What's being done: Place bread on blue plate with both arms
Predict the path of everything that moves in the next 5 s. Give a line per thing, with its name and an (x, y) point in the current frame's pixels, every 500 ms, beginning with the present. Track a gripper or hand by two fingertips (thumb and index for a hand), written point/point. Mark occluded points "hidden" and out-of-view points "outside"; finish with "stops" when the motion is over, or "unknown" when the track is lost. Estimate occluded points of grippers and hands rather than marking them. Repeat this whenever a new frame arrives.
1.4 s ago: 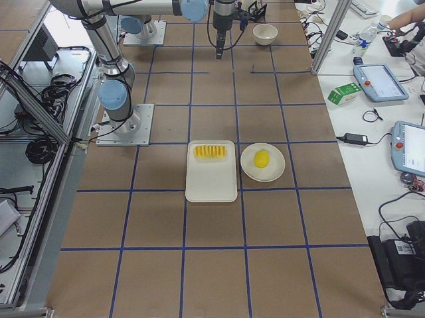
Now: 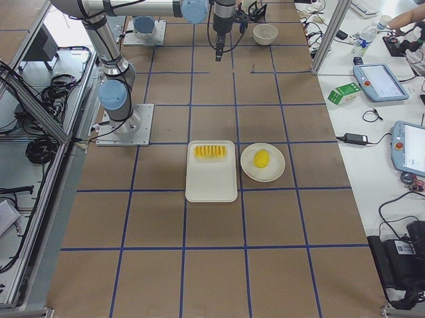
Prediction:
ridged yellow bread: (210, 152) (210, 152) (210, 152) (210, 152) (210, 152) (210, 152) (210, 152) (210, 152) (210, 152) (209, 152) (213, 140)
blue plate: hidden hidden hidden (224, 1) (224, 1) (224, 1) hidden hidden (224, 12) (231, 33) (234, 48)
left gripper: (218, 62)/(219, 59) (221, 83)/(222, 80) (223, 104)/(225, 100) (226, 125)/(228, 121) (229, 140)/(231, 136) (229, 153)/(231, 148) (223, 156)/(225, 151) (220, 160)/(223, 152) (218, 162)/(220, 153) (217, 160)/(220, 152) (221, 146)/(223, 139)

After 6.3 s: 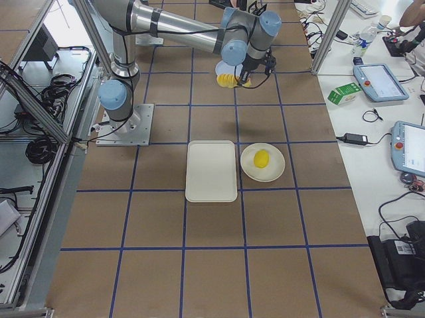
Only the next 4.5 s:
ridged yellow bread: (234, 81) (234, 70) (234, 59) (234, 63) (234, 67) (234, 71) stops
left gripper: (240, 85)/(242, 80) (240, 73)/(241, 68) (239, 62)/(240, 57) (240, 65)/(241, 61) (240, 69)/(241, 64) (240, 72)/(241, 68) (243, 69)/(244, 64) (239, 66)/(241, 62) (231, 65)/(232, 61) (223, 63)/(224, 60)
human hand: (404, 26)/(400, 25) (403, 26)/(399, 26) (402, 26)/(398, 26) (403, 26)/(398, 26) (403, 26)/(399, 26) (404, 26)/(399, 26) (401, 28)/(396, 28) (398, 29)/(393, 28) (396, 27)/(390, 26) (393, 26)/(388, 25)

